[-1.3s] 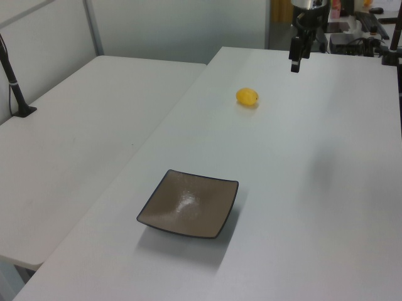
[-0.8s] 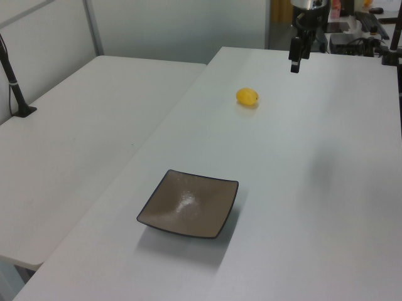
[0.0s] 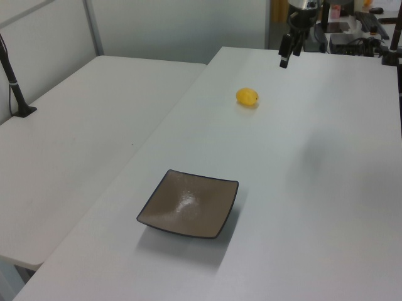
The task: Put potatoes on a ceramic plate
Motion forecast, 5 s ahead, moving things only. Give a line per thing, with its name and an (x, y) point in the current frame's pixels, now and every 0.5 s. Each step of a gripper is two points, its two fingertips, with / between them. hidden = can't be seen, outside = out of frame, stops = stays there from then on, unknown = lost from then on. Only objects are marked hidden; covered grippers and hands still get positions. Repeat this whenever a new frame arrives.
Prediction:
yellow potato: (247, 97) (247, 97) (247, 97) (247, 97) (247, 96) (248, 95) (248, 94) (245, 85) (238, 94) (227, 120) (215, 148)
gripper: (296, 56)/(284, 67) (277, 58)/(262, 67) (265, 63)/(250, 71) (259, 76)/(245, 84) (255, 85)/(242, 94) (255, 89)/(242, 97) (252, 91)/(244, 97) (248, 81)/(239, 87) (241, 88)/(232, 94) (231, 117)/(220, 123) (220, 147)/(207, 154)

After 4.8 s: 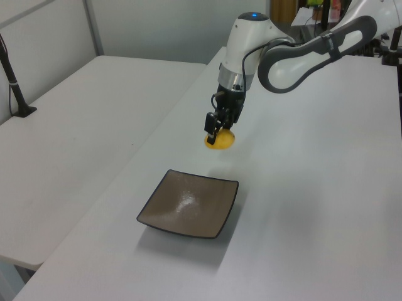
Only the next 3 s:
yellow potato: (220, 139) (209, 159) (190, 207) (190, 211) stops
gripper: (224, 136)/(212, 142) (214, 157)/(201, 163) (207, 174)/(189, 182) (211, 163)/(192, 174) (245, 143)/(231, 160) (292, 108)/(288, 126) (310, 75)/(301, 88)

